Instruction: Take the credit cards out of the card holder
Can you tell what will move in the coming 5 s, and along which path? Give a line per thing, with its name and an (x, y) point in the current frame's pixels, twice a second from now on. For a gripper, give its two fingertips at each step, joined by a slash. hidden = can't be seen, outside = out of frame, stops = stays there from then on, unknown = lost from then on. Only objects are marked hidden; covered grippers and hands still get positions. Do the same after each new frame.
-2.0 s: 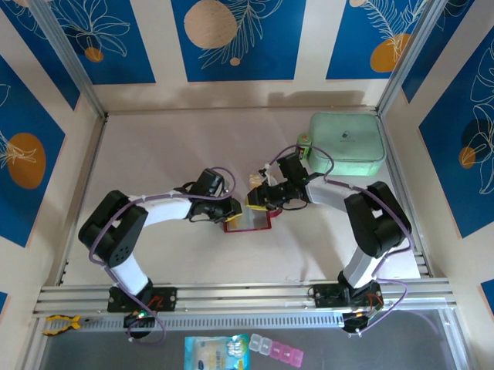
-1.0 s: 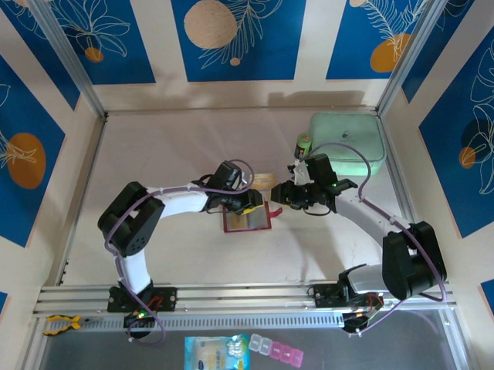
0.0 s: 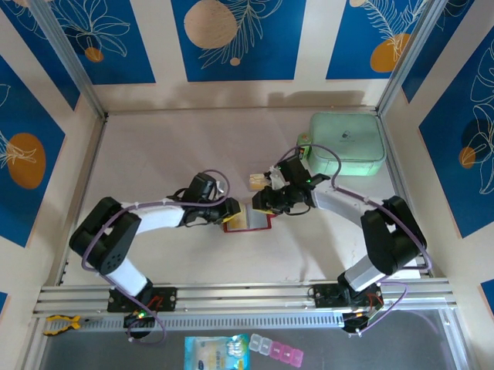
robot's left gripper: (234, 215)/(240, 211) (228, 214)/(229, 214) (226, 219)/(226, 218) (226, 218)/(227, 218) (228, 217)/(228, 217) (228, 219)/(228, 219) (228, 220)/(228, 219) (228, 220)/(228, 219) (227, 220)/(228, 219) (227, 216)/(228, 216) (234, 219)/(234, 219)
robot's right gripper: (253, 208)/(259, 210) (244, 211)/(251, 212) (241, 211)/(248, 213) (241, 214)/(248, 216) (242, 214)/(249, 215) (242, 214)/(249, 216) (241, 216)/(247, 217) (241, 216)/(246, 217) (245, 216)/(250, 216) stops

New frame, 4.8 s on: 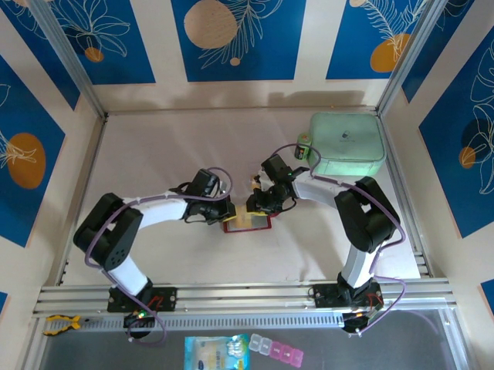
gold credit card: (243, 217) (243, 216) (242, 216) (243, 215) (245, 214) (256, 208) (266, 192) (266, 182) (266, 173) (264, 175) (262, 178)
robot's left gripper: (235, 216)/(235, 215) (233, 219)/(234, 219) (233, 219)/(234, 218) (233, 219)/(234, 218) (234, 218)/(234, 218) (234, 218)/(234, 218) (232, 215)/(232, 215) (231, 213)/(231, 213) (230, 210)/(230, 210) stops
robot's right gripper: (249, 212)/(255, 213) (247, 216)/(253, 218) (243, 214)/(249, 216) (245, 213)/(248, 214) (250, 211)/(250, 211) (259, 205)/(260, 205) (270, 189)/(270, 189) (271, 168)/(271, 168) (270, 170)/(270, 170) (270, 176)/(270, 173) (258, 178)/(259, 175)

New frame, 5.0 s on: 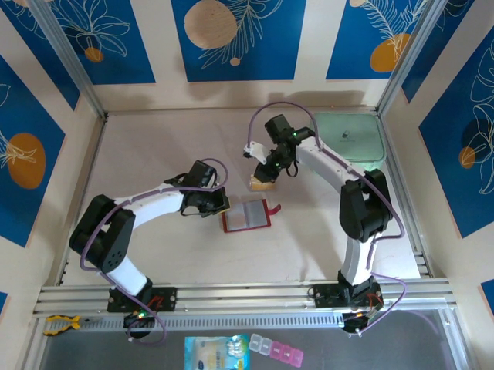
robot's left gripper: (227, 207)/(227, 207) (224, 216)/(225, 216) (224, 219)/(224, 218) (223, 219)/(223, 218) (222, 219)/(223, 218) (221, 218)/(222, 218) (220, 217)/(221, 217) (223, 213)/(223, 212) (222, 216)/(223, 216) stops
robot's right gripper: (258, 178)/(259, 176) (244, 196)/(247, 195) (240, 201)/(243, 202) (236, 205)/(243, 208) (234, 213)/(241, 215) (237, 213)/(243, 214) (241, 212)/(246, 213) (242, 213)/(246, 215) (244, 215)/(248, 216) (237, 216)/(241, 217) (244, 216)/(249, 217)

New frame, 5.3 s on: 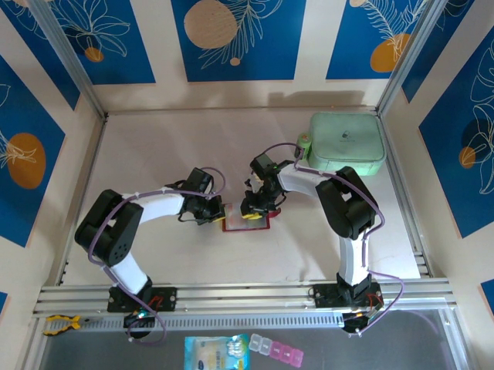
robot's left gripper: (223, 217)/(223, 216) (227, 208)/(230, 207) (233, 211)/(236, 209) (236, 212)/(239, 210) (242, 211)/(245, 209) (255, 207)/(259, 205) (259, 211)/(265, 208) (258, 208)/(263, 205) (232, 209)/(236, 206) (228, 216)/(229, 215) (227, 214)/(228, 213)
robot's right gripper: (245, 216)/(250, 217) (246, 217)/(251, 218) (247, 217)/(251, 218) (247, 215)/(252, 216) (255, 207)/(260, 208) (266, 204)/(272, 205) (272, 203)/(278, 204) (269, 205)/(275, 206) (252, 209)/(259, 210) (244, 212)/(251, 213) (243, 213)/(249, 214)

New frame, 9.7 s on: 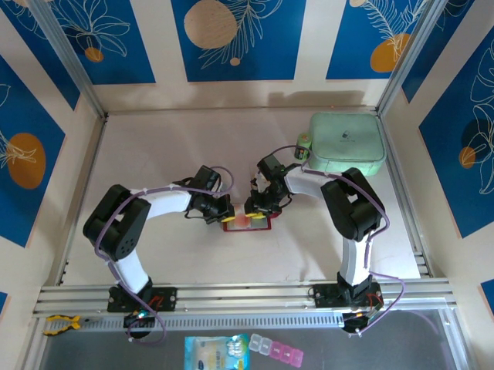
red and white credit card: (242, 216) (242, 216) (244, 216) (252, 214) (264, 201) (271, 182) (269, 170) (266, 161) (264, 165) stops
robot's right gripper: (248, 215)/(253, 216) (245, 214)/(249, 215) (248, 215)/(250, 216) (255, 213)/(256, 213) (267, 200)/(268, 200) (276, 177)/(276, 177) (273, 163)/(273, 163) (271, 161)/(271, 160) (271, 162)/(271, 160) (265, 167)/(265, 166) (267, 176)/(267, 176)

